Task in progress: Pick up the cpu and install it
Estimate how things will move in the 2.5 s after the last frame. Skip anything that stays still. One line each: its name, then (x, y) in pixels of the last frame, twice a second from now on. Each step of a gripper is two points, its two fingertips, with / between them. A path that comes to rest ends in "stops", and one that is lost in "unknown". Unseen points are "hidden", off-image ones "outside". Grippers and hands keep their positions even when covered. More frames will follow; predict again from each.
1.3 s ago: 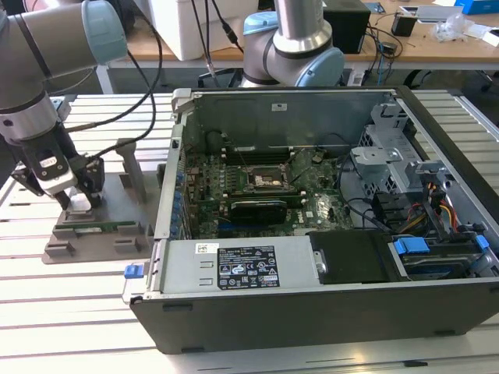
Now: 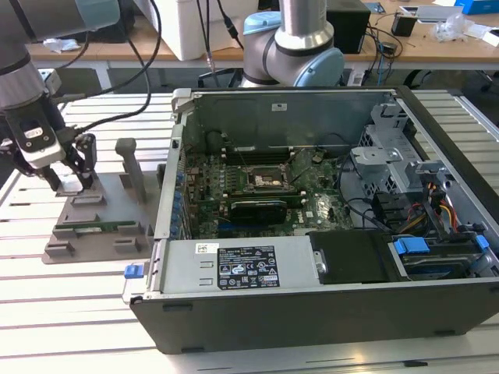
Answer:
silver square CPU: (70, 185) (66, 178) (61, 171) (58, 164) (51, 154) (42, 138)
gripper: (85, 185)/(58, 187) (81, 177)/(53, 179) (77, 170)/(49, 171) (74, 163)/(45, 165) (70, 155)/(40, 156) (62, 138)/(31, 140)

